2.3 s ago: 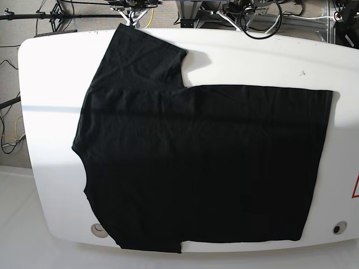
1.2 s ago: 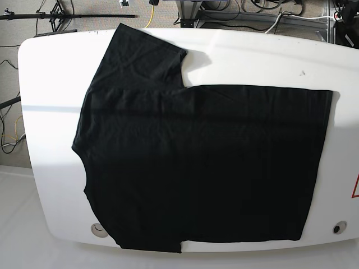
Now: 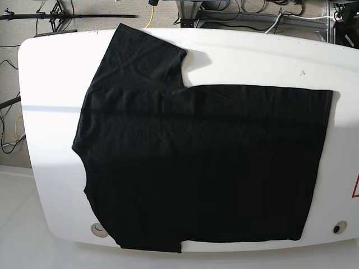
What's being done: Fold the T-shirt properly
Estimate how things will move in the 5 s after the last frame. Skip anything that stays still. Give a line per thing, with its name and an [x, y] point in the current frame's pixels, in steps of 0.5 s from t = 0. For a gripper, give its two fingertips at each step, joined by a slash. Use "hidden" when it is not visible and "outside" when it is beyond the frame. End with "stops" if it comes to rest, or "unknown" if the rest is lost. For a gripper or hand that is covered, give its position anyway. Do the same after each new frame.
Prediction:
robot's left gripper: outside outside outside outside [283, 12]/[272, 7] [296, 31]/[280, 24] [299, 57]/[283, 49] [301, 61]/[284, 52] [305, 66]/[289, 58] [314, 77]/[297, 69] [315, 76]/[298, 68]
robot's right gripper: outside outside outside [112, 9]/[112, 9] [112, 28]/[108, 29] [113, 36]/[98, 39] [112, 49]/[94, 51] [120, 49]/[105, 49] [122, 53]/[107, 53] [118, 64]/[103, 64] [127, 58]/[112, 58]

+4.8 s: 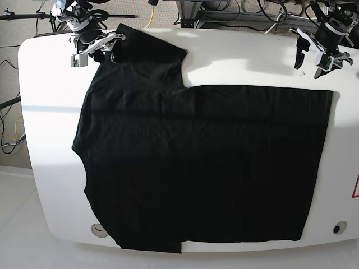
robot's left gripper: [314, 77]/[298, 68] [314, 77]/[298, 69] [315, 77]/[298, 69] [314, 77]/[298, 69] [317, 87]/[301, 79] [329, 91]/[313, 86] [339, 94]/[324, 90] [341, 99]/[326, 96] [343, 103]/[329, 101] [347, 105]/[333, 104] [344, 101]/[331, 101]
robot's right gripper: [122, 61]/[107, 60] [128, 62]/[114, 61] [129, 66]/[116, 64] [131, 67]/[117, 66] [126, 63]/[123, 63] [125, 65]/[123, 65] [125, 67]/[124, 66] [127, 67]/[126, 67] stops

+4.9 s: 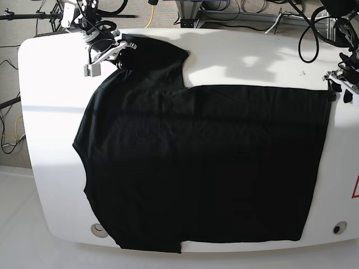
black T-shirt: [192, 156] [192, 156] [192, 156] [192, 156] [192, 156] [192, 156] [192, 156] [192, 155] [194, 147] [194, 133] [192, 131]
robot's left gripper: [345, 103]/[332, 102] [341, 98]/[327, 98] [339, 98]/[327, 98] [338, 98]/[326, 98] [329, 99]/[327, 99] [326, 99]/[325, 99] [327, 99]/[326, 99] [328, 100]/[327, 100] [324, 87]/[324, 87] [320, 69]/[320, 69] [322, 60]/[321, 60]
robot's right gripper: [128, 67]/[128, 67] [128, 68]/[128, 68] [129, 68]/[128, 68] [129, 68]/[128, 68] [129, 68]/[128, 68] [127, 69]/[126, 69] [129, 69]/[128, 69] [129, 68]/[128, 68] [125, 53]/[125, 53] [122, 35]/[122, 35] [109, 39]/[108, 39]

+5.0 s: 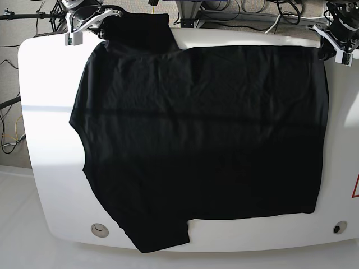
black T-shirt: [192, 131] [190, 132] [191, 139] [192, 147] [193, 153] [194, 158] [194, 160] [194, 162] stops
robot's left gripper: [322, 60]/[321, 60] [326, 74]/[325, 74] [328, 103]/[327, 103] [329, 117]/[328, 116] [330, 126]/[330, 126] [323, 136]/[323, 136] [327, 142]/[326, 142] [328, 149]/[328, 149] [323, 153]/[322, 153] [328, 153]/[321, 153] [329, 152]/[321, 151]
robot's right gripper: [109, 39]/[108, 39] [92, 59]/[91, 59] [98, 91]/[98, 91] [98, 110]/[97, 110] [94, 118]/[93, 118] [93, 130]/[92, 130] [104, 143]/[103, 143] [102, 150]/[102, 150] [103, 157]/[103, 157] [111, 162]/[101, 160] [97, 153]/[86, 150]

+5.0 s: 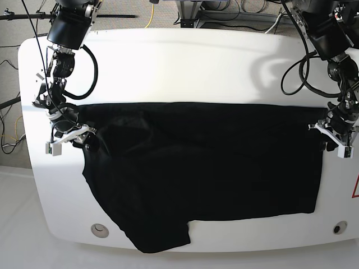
robot's left gripper: [329, 152]/[321, 151] [326, 134]/[309, 130] [327, 125]/[311, 120] [329, 112]/[310, 107] [330, 112]/[310, 106] [327, 109]/[308, 103] [321, 109]/[302, 103] [321, 114]/[302, 109] [317, 118]/[297, 113] [320, 116]/[300, 111] [314, 116]/[304, 114]
robot's right gripper: [97, 153]/[86, 150] [95, 145]/[78, 143] [94, 136]/[76, 135] [95, 113]/[78, 113] [93, 109]/[78, 109] [90, 111]/[75, 111] [84, 114]/[70, 112] [83, 114]/[74, 112] [85, 114]/[72, 112] [80, 115]/[78, 114] [80, 115]/[78, 114]

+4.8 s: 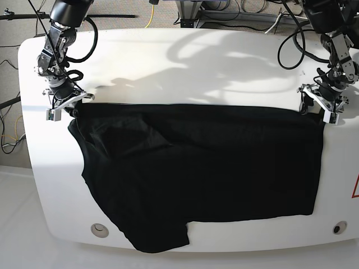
black T-shirt: [193, 165] [193, 165] [193, 165] [193, 165] [192, 164] [187, 161] [183, 157] stops
robot's left gripper: [318, 116]/[301, 113] [308, 116]/[306, 116] [308, 112]/[306, 112] [309, 115]/[308, 115] [308, 109]/[308, 108] [321, 88]/[315, 86] [335, 95]/[316, 91] [335, 109]/[317, 107] [323, 119]/[306, 116] [315, 123]/[298, 120] [306, 124]/[293, 121]
robot's right gripper: [80, 115]/[78, 115] [80, 116]/[78, 116] [79, 115]/[78, 115] [79, 117]/[78, 117] [79, 114]/[77, 114] [73, 103]/[72, 103] [74, 102]/[72, 102] stops

